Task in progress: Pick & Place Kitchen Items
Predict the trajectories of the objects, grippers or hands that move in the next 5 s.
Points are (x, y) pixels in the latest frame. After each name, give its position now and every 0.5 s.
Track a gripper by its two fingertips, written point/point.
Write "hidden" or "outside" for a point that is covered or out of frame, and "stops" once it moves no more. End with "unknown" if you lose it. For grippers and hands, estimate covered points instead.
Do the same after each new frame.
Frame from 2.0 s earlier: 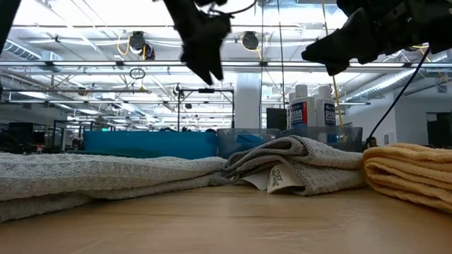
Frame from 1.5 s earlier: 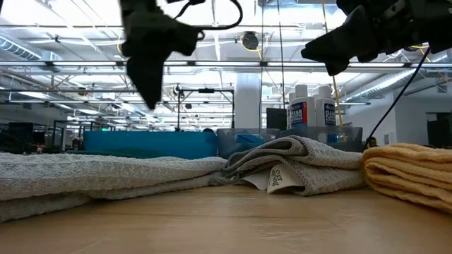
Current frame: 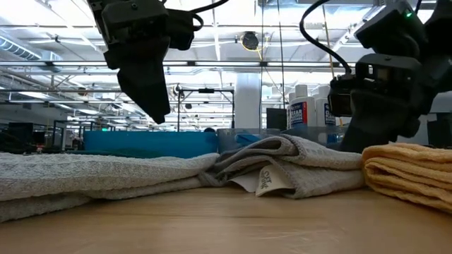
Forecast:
grey waffle towel with label: (291, 167) (291, 165) (326, 145) (320, 125) (303, 103) (255, 79) (249, 81) (253, 85) (243, 77) (210, 55) (200, 77)
orange folded towel: (417, 176) (417, 176) (435, 172) stops
robot's left gripper: (165, 123)/(171, 114) (178, 118)/(186, 109) (225, 92)/(237, 72) (258, 58)/(268, 29) (265, 12)/outside (264, 23)/outside (261, 48)/(266, 15) (264, 27)/(265, 23) (249, 25)/(249, 24) (211, 17)/(212, 16) (171, 65)/(172, 65)
robot's right gripper: (374, 171)/(378, 184) (373, 175)/(372, 176) (352, 103)/(352, 103) (353, 63)/(353, 63) (323, 39)/(323, 39) (291, 33)/(291, 33) (288, 33)/(288, 33) (290, 34)/(290, 34) (306, 26)/(303, 29) (326, 23)/(322, 28) (318, 27)/(314, 31)

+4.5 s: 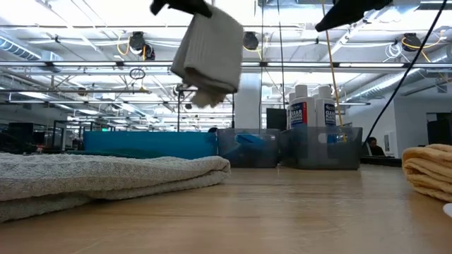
grey waffle towel with label: (210, 55) (200, 77) (190, 99) (181, 121) (168, 127) (180, 119) (197, 107) (213, 92) (219, 78) (224, 69) (236, 84)
robot's left gripper: (211, 17)/(212, 16) (171, 65)/(172, 65) (186, 74)/(186, 73) (178, 96)/(179, 95) (163, 106)/(165, 105) (183, 76)/(184, 75) (200, 72)/(201, 72) (204, 49)/(205, 48) (203, 46)/(204, 45) (211, 25)/(211, 24) (229, 37)/(229, 36)
robot's right gripper: (326, 23)/(322, 28) (318, 27)/(314, 31) stops

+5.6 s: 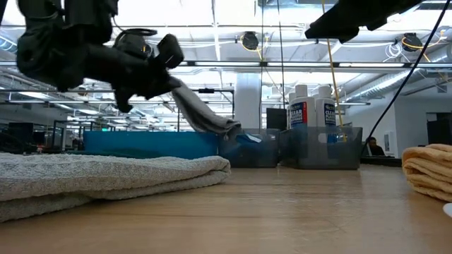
grey waffle towel with label: (201, 114) (186, 124) (171, 134) (157, 145) hidden hidden hidden hidden hidden hidden hidden
blue plastic bin: (150, 148) (144, 148) (137, 148) (130, 147) stops
robot's left gripper: (180, 85)/(181, 84) (152, 106)/(153, 105) (146, 132)/(148, 132) (148, 125)/(158, 121) (154, 84)/(166, 77) (168, 98)/(179, 94) (167, 129)/(181, 125) (153, 133)/(169, 131) (152, 133)/(168, 132) (146, 139)/(162, 138) (141, 149)/(157, 150)

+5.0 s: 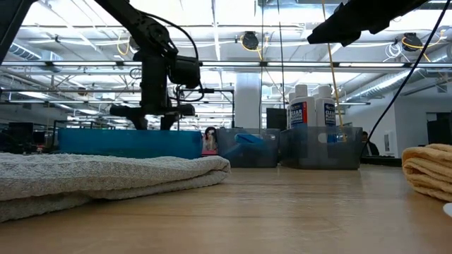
grey waffle towel with label: hidden hidden hidden (186, 99) (184, 109) (182, 108) (181, 102) (181, 102) (183, 95) (196, 56) (158, 92)
robot's left gripper: (141, 149)/(157, 150) (149, 148)/(149, 148) (163, 98)/(163, 98) (205, 38)/(205, 38) (193, 62)/(193, 62) (182, 86)/(182, 86) (181, 60)/(181, 60) (181, 61)/(181, 61) (181, 53)/(182, 52) (168, 12)/(170, 8) outside
robot's right gripper: (318, 33)/(315, 38) (319, 34)/(315, 39) (319, 34)/(315, 39) (318, 33)/(314, 38) (318, 33)/(315, 39) (317, 34)/(313, 39) (272, 44)/(272, 48) (200, 78)/(216, 80) (197, 80)/(202, 81) (209, 39)/(209, 39) (175, 73)/(176, 73)

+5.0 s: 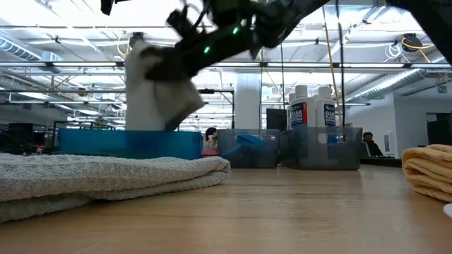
grey waffle towel with label: (158, 92) (143, 116) (144, 126) (144, 136) (145, 140) (145, 140) (145, 140) hidden hidden hidden hidden
robot's left gripper: outside (160, 8)/(162, 4) (164, 11)/(166, 7) (164, 11)/(165, 7) (160, 20)/(162, 18) (163, 30)/(165, 28) (151, 86)/(153, 85) (138, 152)/(141, 152) (141, 134)/(143, 133) (153, 74)/(155, 70) (166, 71)/(168, 68)
robot's right gripper: (175, 73)/(176, 73) (164, 105)/(166, 104) (172, 106)/(184, 106) (184, 85)/(197, 76) (183, 83)/(184, 83) (178, 129)/(178, 129) (211, 67)/(211, 67) (249, 28)/(249, 28) (274, 31)/(274, 31) (324, 41)/(319, 52) outside

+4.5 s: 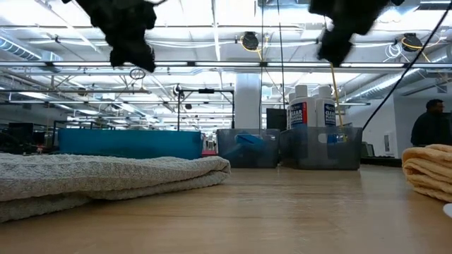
orange folded towel: (435, 172) (435, 172) (435, 172) (435, 172) (426, 170) (385, 135) (311, 123) (296, 125) (284, 125) (278, 125) (260, 117)
robot's left gripper: (153, 74)/(155, 70) (166, 71)/(168, 68) (173, 70)/(175, 66) (177, 67)/(179, 63) (179, 65)/(181, 61) (194, 46)/(195, 41) (232, 37)/(235, 16) (264, 56)/(272, 30) (273, 84)/(283, 57) (266, 92)/(278, 71) (264, 86)/(265, 85)
robot's right gripper: (324, 41)/(319, 52) outside outside outside outside (400, 89)/(400, 89) (329, 77)/(329, 77) (304, 86)/(304, 86) (299, 81)/(299, 81) (296, 77)/(296, 77) (296, 77)/(296, 77)

